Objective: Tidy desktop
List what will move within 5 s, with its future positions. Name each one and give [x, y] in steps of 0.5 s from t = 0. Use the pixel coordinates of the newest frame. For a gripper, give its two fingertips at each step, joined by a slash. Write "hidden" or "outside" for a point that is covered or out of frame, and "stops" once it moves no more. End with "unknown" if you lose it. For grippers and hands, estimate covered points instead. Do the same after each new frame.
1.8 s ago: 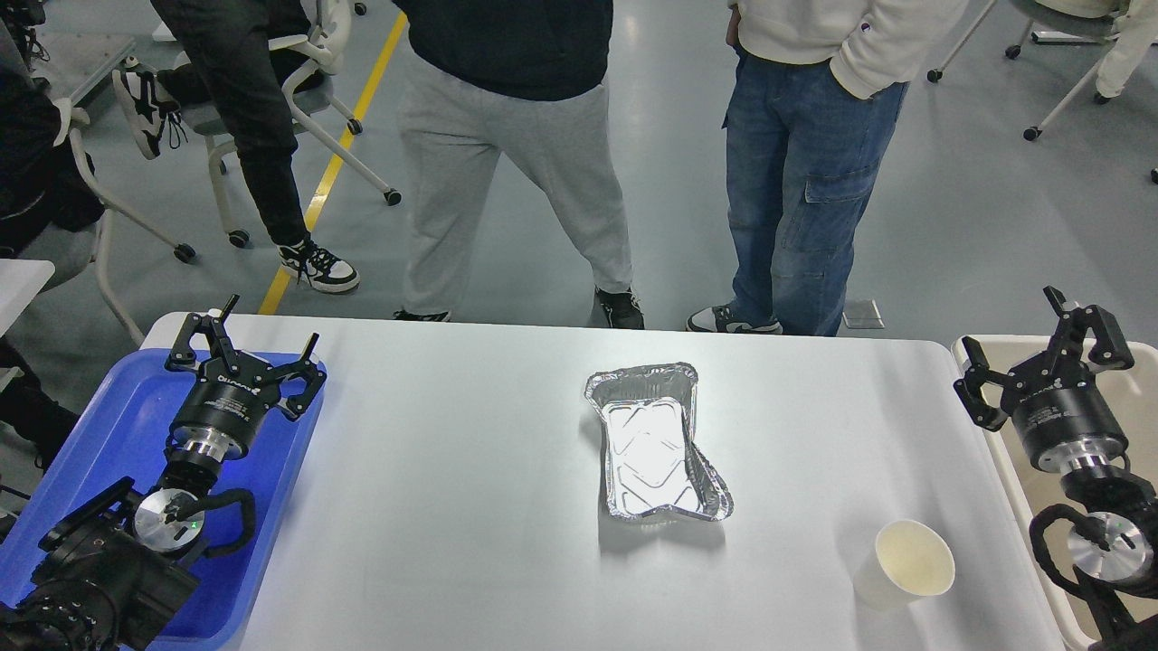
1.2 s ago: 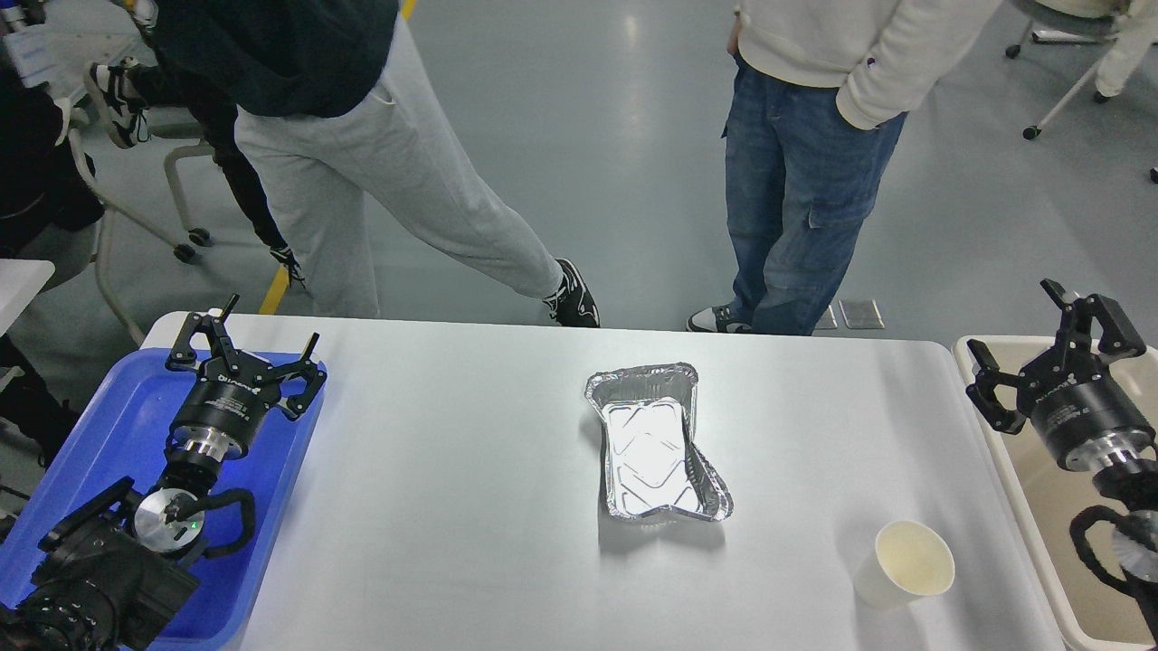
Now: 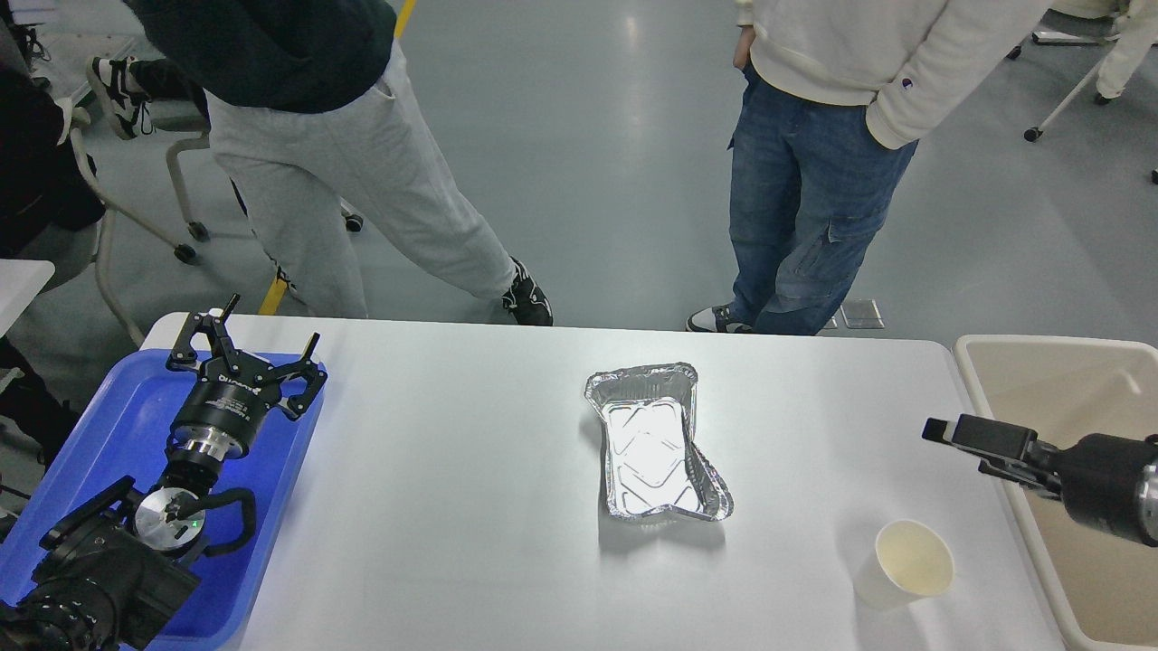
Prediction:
white paper cup: [906, 564] [906, 564] [906, 564] [912, 559] [920, 553] [928, 546] [967, 465] [1003, 387] [1025, 345] [1036, 335] [1057, 335]
robot's right gripper: [925, 412]/[973, 443] [915, 503]/[976, 513] [902, 538]/[964, 547] [910, 546]/[920, 548] [916, 550]/[916, 550] [940, 519]/[940, 519] [976, 435]/[976, 435] [1012, 353]/[1012, 353] [1030, 310]/[1030, 310] [1037, 306]/[1037, 306] [1071, 302]/[1071, 302]

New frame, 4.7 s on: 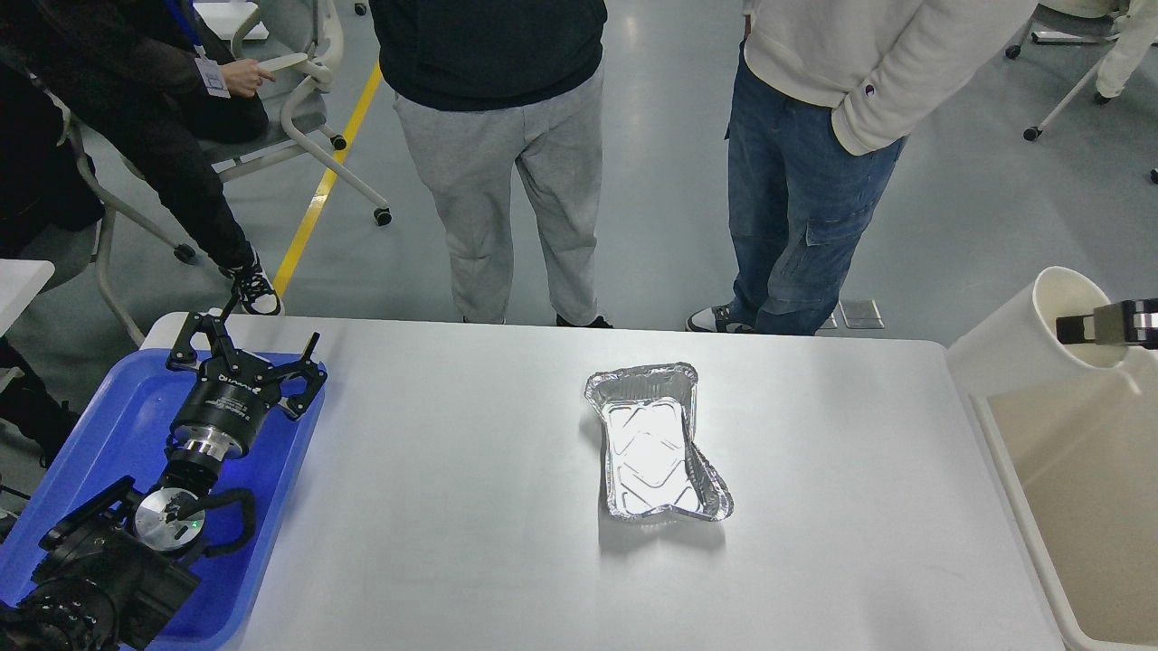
white paper cup: [1039, 335] [1066, 336] [1101, 349] [1130, 380] [1148, 430] [1155, 463] [1143, 483] [1115, 506] hidden hidden hidden
robot's right gripper: [1042, 306]/[1042, 306] [1080, 308]/[1080, 308] [1135, 333]/[1135, 333] outside outside outside outside outside outside outside outside

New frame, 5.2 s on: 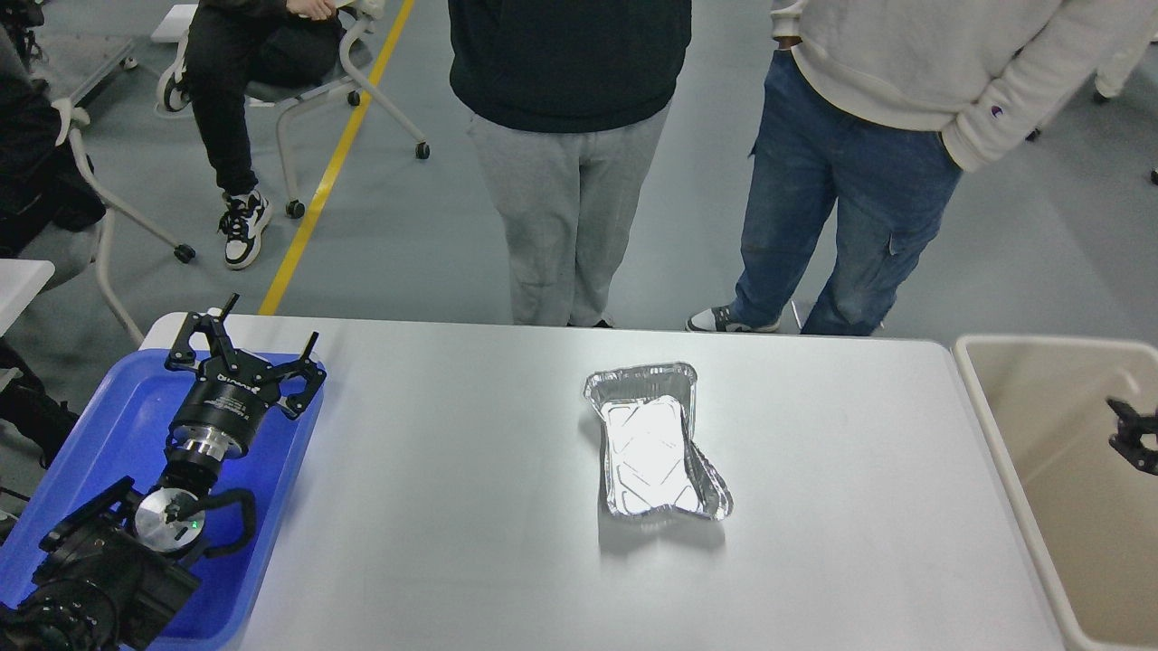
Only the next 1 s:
robot's right gripper: outside/[1127, 391] [1109, 299]/[1033, 348] unknown

